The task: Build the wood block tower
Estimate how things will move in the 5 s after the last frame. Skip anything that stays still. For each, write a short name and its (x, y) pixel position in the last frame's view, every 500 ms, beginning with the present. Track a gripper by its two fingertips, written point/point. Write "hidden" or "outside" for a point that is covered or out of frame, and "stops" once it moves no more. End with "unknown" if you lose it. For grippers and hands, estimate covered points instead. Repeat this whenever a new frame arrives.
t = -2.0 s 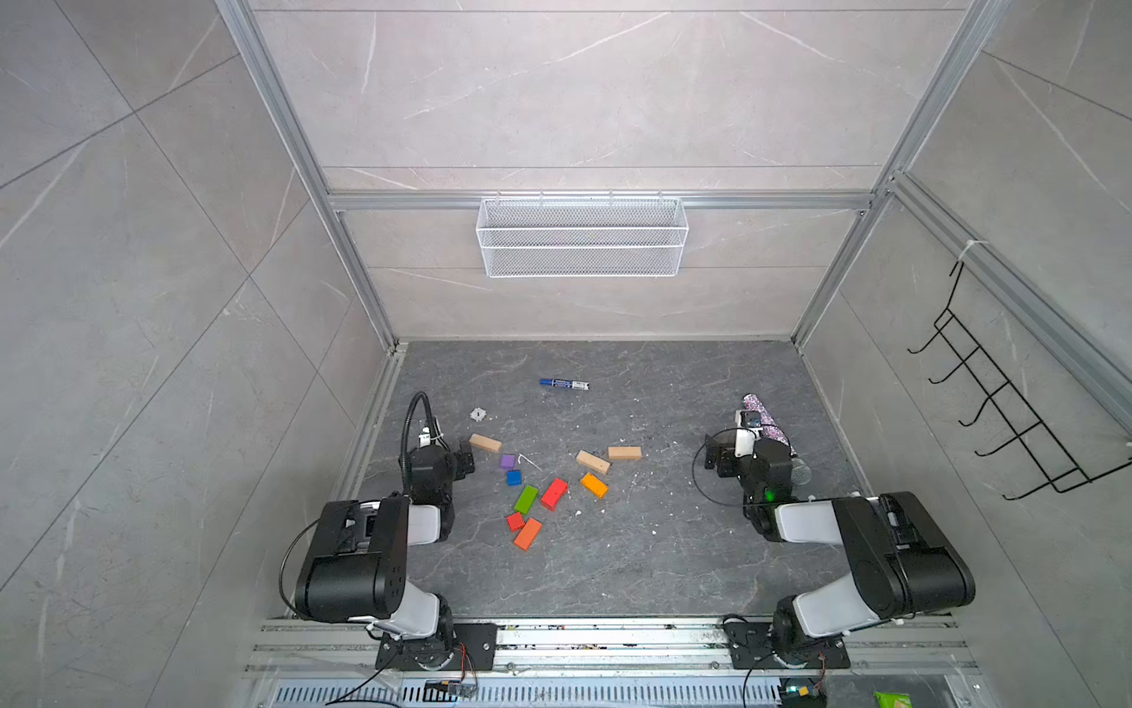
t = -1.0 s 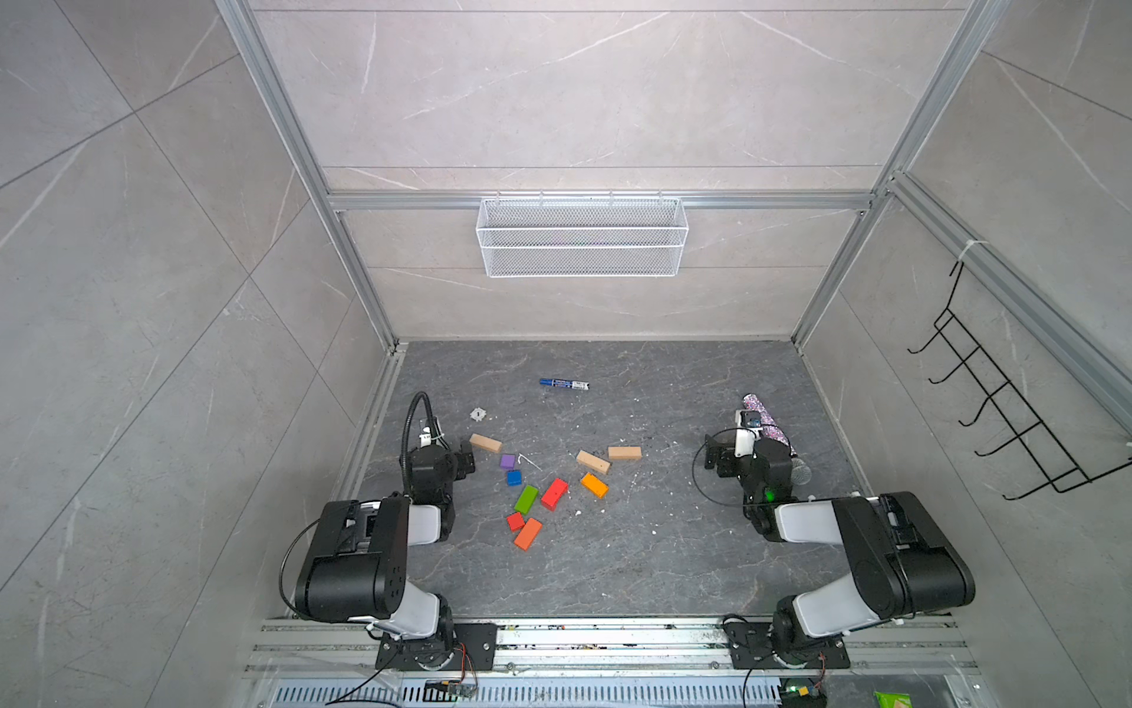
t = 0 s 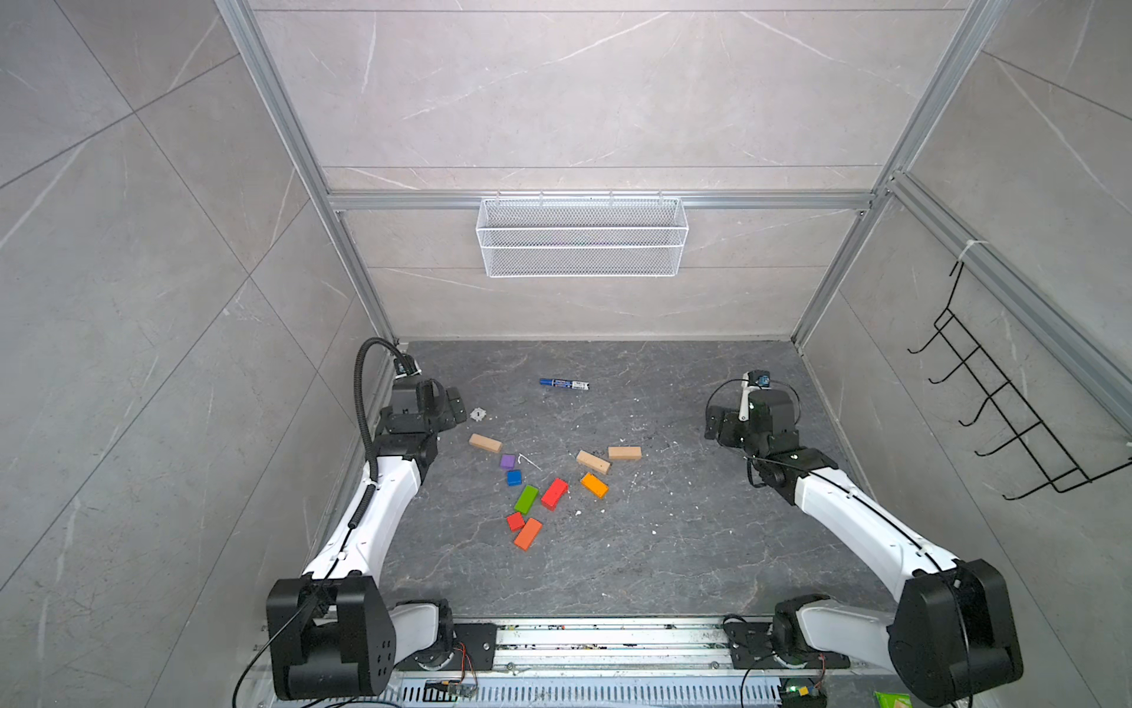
robot's left gripper: (404, 410)/(449, 396) (448, 428)/(489, 416) (489, 441)/(527, 434) (488, 443)/(526, 436) (484, 439)/(524, 431) (543, 429)/(581, 425) (596, 430)/(630, 429) (610, 436)/(643, 434) (605, 443)/(638, 441) (607, 445)/(644, 446) (608, 442)/(643, 454)
robot's right gripper: (709, 412)/(755, 417) (681, 436)/(724, 450) (646, 448)/(691, 453) (619, 440)/(661, 442) (612, 440)/(654, 442) (636, 451)/(679, 448) (657, 467)/(699, 464) (664, 474)/(706, 472) (664, 478)/(705, 475) stops

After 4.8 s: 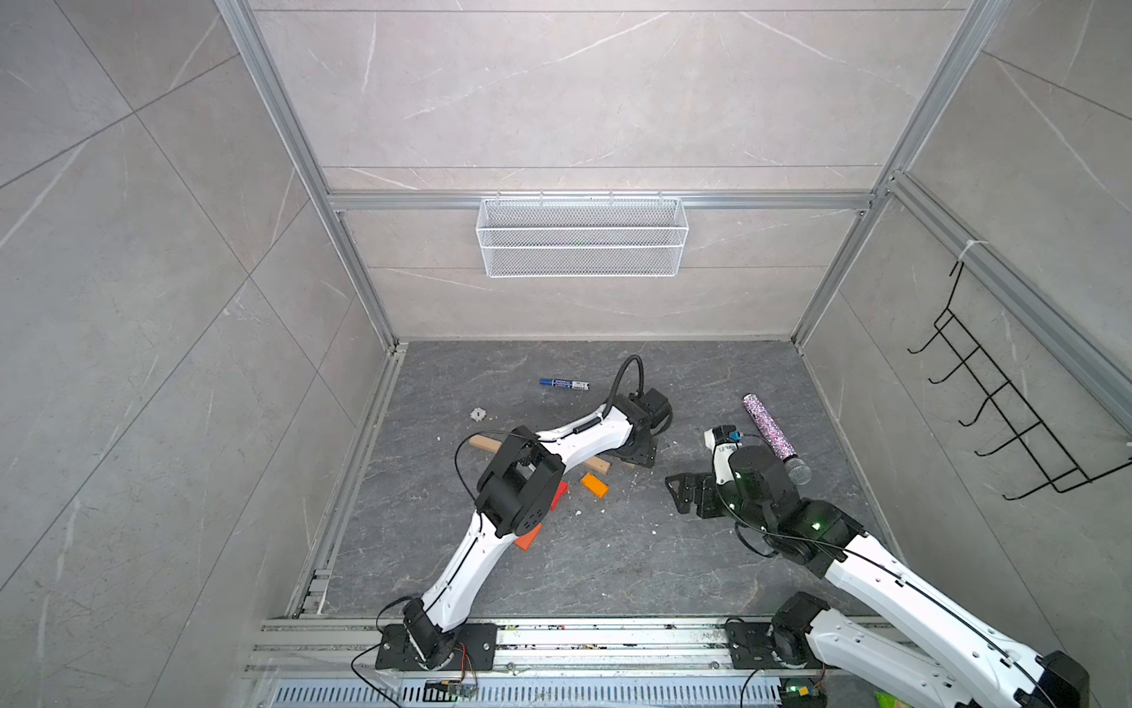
plain wooden block: (624, 458) (622, 459) (621, 460) (621, 460) hidden hidden hidden hidden hidden (570, 437) (570, 437)
robot's left gripper: (606, 445)/(643, 454) (611, 439)/(645, 455) (610, 438)/(642, 454) (609, 444)/(639, 460) (609, 444)/(636, 456) (586, 422)/(616, 428) (563, 427)/(593, 429) (556, 431)/(585, 431) (556, 436)/(585, 435) stops

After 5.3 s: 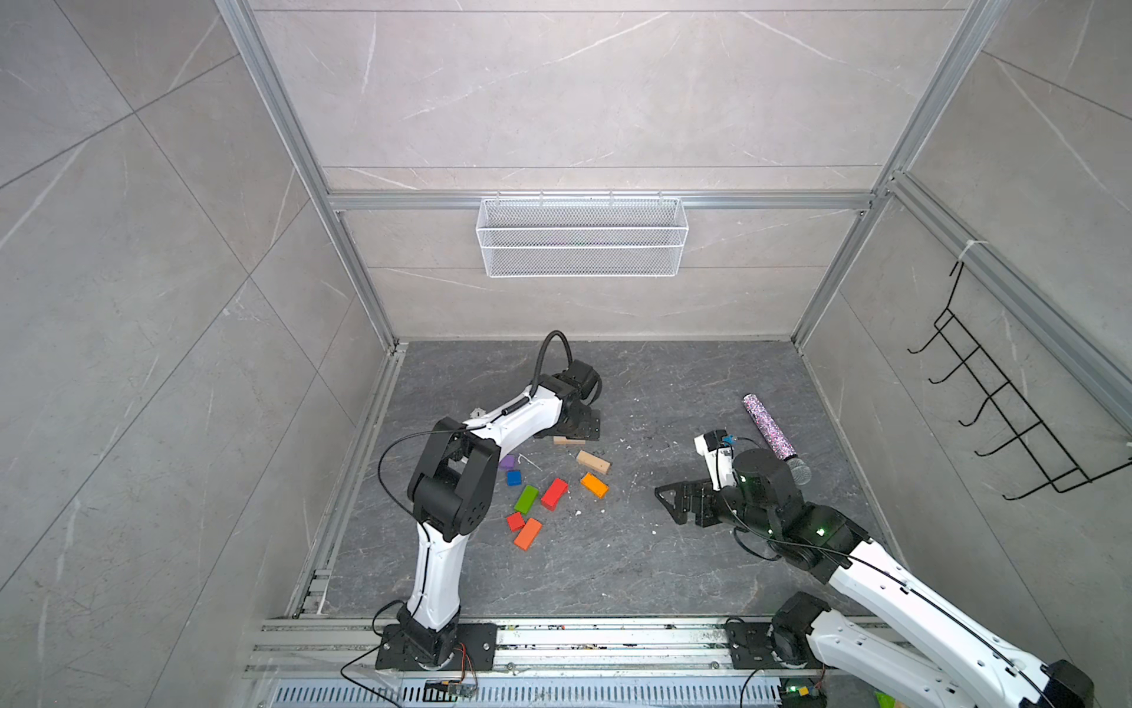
robot's left gripper: (550, 428)/(590, 429) (572, 434)/(612, 444) (577, 444)/(614, 459) (577, 452)/(611, 466) (579, 452)/(612, 467) (580, 454)/(608, 464) (565, 456)/(595, 458) (555, 454)/(585, 454) stops

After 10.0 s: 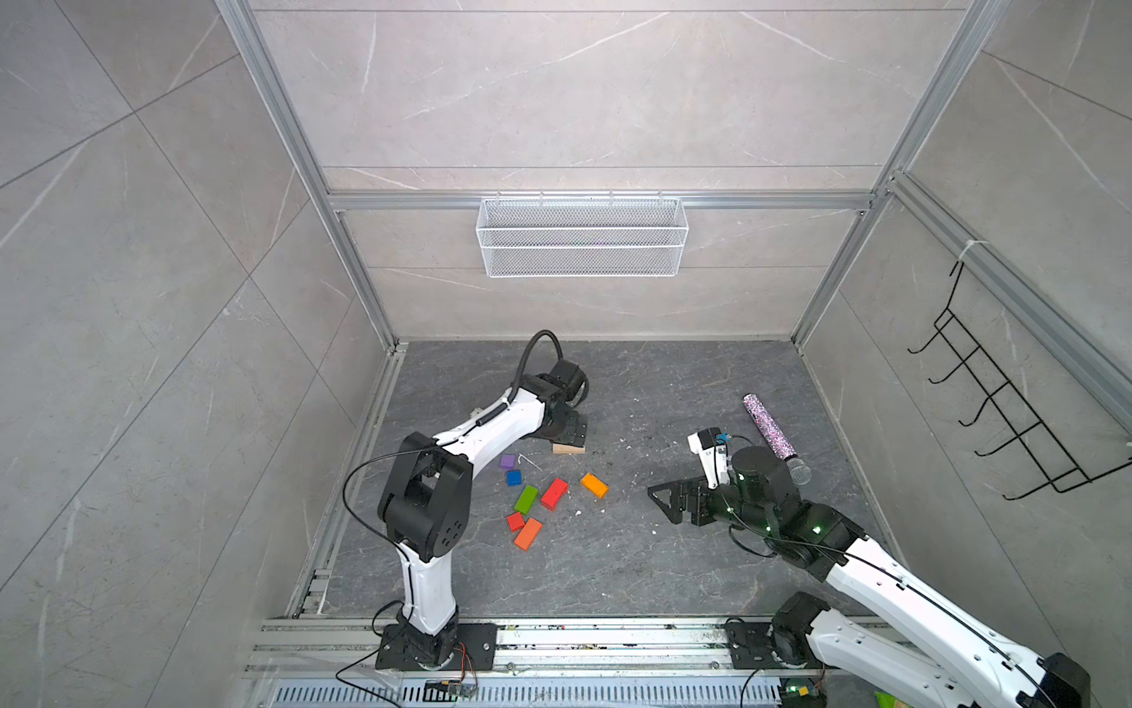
robot's left gripper: (533, 429)/(574, 434) (486, 429)/(528, 434) (470, 434)/(510, 440) (466, 433)/(505, 439) (467, 438)/(505, 444) (469, 437)/(505, 442) (470, 440)/(505, 442) stops

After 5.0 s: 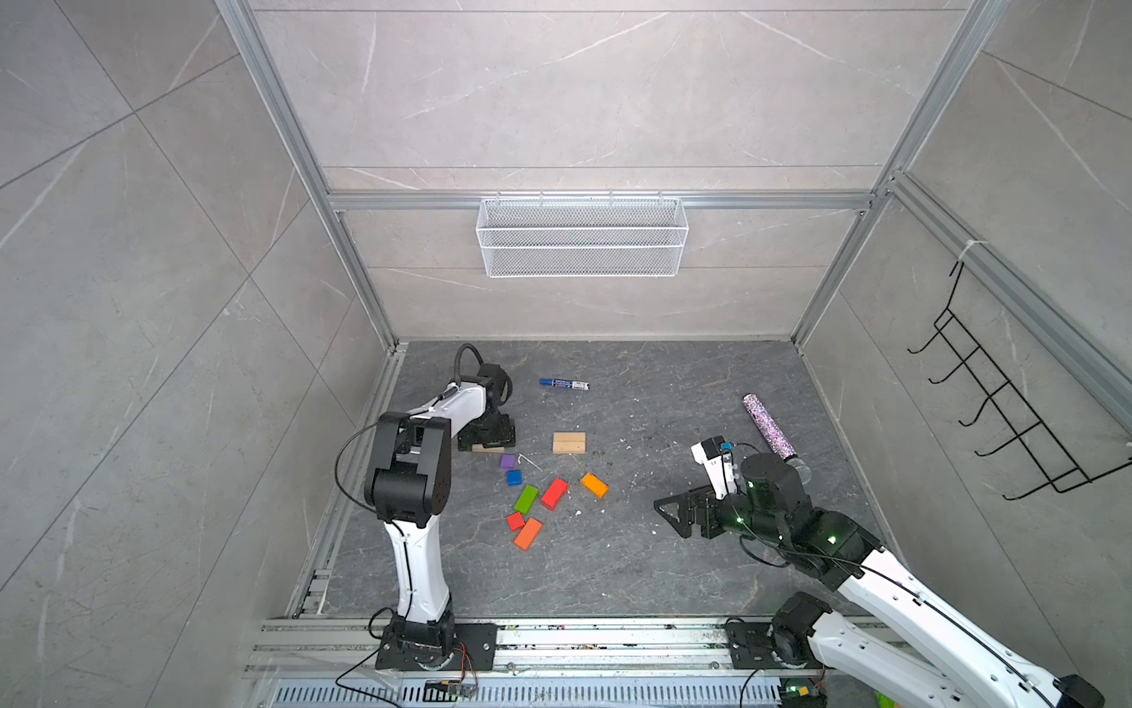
plain wooden block: (488, 446) (492, 448) (493, 448) (499, 449) (518, 452) (547, 458) (559, 467) stops
robot's left gripper: (474, 448)/(505, 445) (475, 450)/(511, 445) (479, 447)/(511, 444) (484, 452)/(515, 449) (497, 443)/(529, 439) (534, 455)/(567, 454) (544, 468)/(576, 467) stops

